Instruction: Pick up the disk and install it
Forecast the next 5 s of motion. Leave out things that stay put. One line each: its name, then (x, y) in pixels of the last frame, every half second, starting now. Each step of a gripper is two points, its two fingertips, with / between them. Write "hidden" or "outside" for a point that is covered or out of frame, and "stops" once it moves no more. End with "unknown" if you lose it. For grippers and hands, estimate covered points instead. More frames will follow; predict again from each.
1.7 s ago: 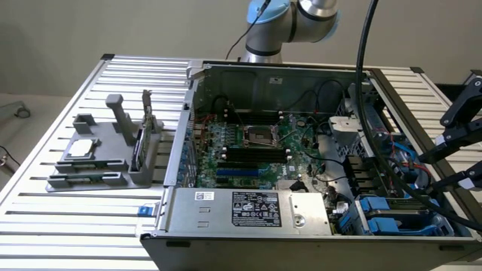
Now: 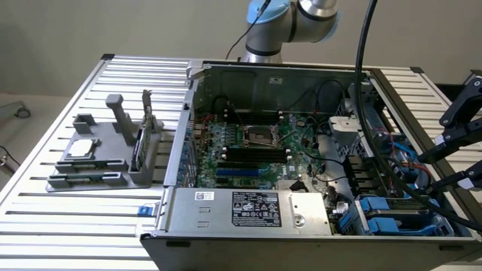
gripper: (425, 161)/(439, 186) (425, 161)/(438, 186) (420, 162)/(433, 187) (417, 163)/(431, 188) (418, 162)/(430, 187) (419, 161)/(429, 185) (421, 160)/(429, 183) (423, 158)/(428, 182) (425, 157)/(428, 180) stops

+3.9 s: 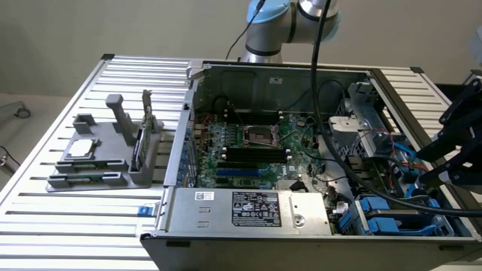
gripper: (424, 158)/(428, 180) (427, 157)/(428, 179) (429, 156)/(428, 177) (432, 156)/(428, 176) (435, 156)/(428, 174) (437, 156)/(429, 173) (441, 156)/(429, 172) (444, 157)/(430, 171) (447, 157)/(431, 170) (448, 160)/(435, 168) (450, 161)/(437, 167)

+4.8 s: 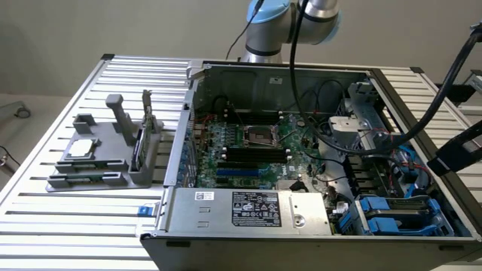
gripper: (450, 161)/(436, 168) (448, 163)/(442, 166) (450, 164)/(445, 166) (453, 165)/(447, 166) (456, 166)/(450, 167) (459, 168)/(452, 168) (462, 169)/(455, 169) (464, 171)/(456, 171) (463, 177)/(455, 175) (461, 182)/(453, 180) (458, 187)/(450, 185)

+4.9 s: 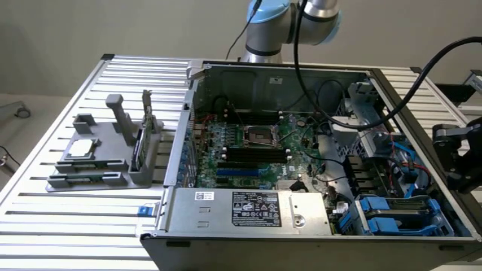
gripper: (459, 186)/(451, 184) (451, 190)/(443, 188) (448, 193)/(440, 190) (449, 197)/(434, 192) (446, 200)/(431, 194) (440, 200)/(425, 194) (433, 198)/(419, 192) stops

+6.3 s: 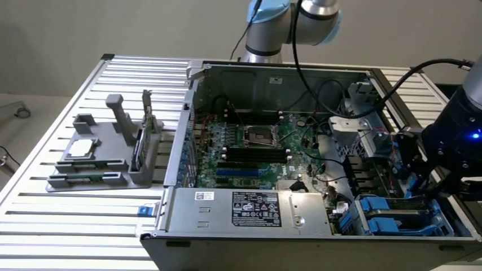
gripper: (429, 195)/(416, 188) (428, 193)/(416, 186) (428, 192)/(416, 184) (426, 189)/(414, 182) (423, 188)/(412, 180) (426, 188)/(414, 180) (427, 186)/(416, 179) (428, 185)/(417, 178) (429, 186)/(417, 179) (429, 188)/(417, 181) (428, 193)/(416, 185)

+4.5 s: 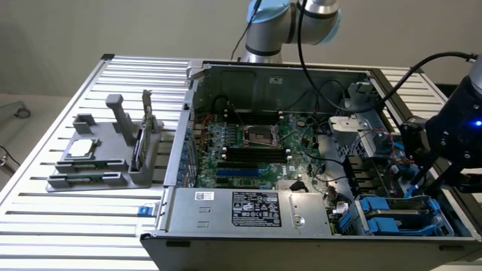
gripper: (429, 188)/(417, 181) (428, 193)/(416, 185) (427, 194)/(416, 186) (427, 194)/(415, 186) (428, 192)/(416, 184) (424, 190)/(419, 187) (422, 190)/(417, 187) (419, 189)/(415, 186) (418, 189)/(414, 186) (415, 188)/(411, 185) (411, 187)/(407, 183)

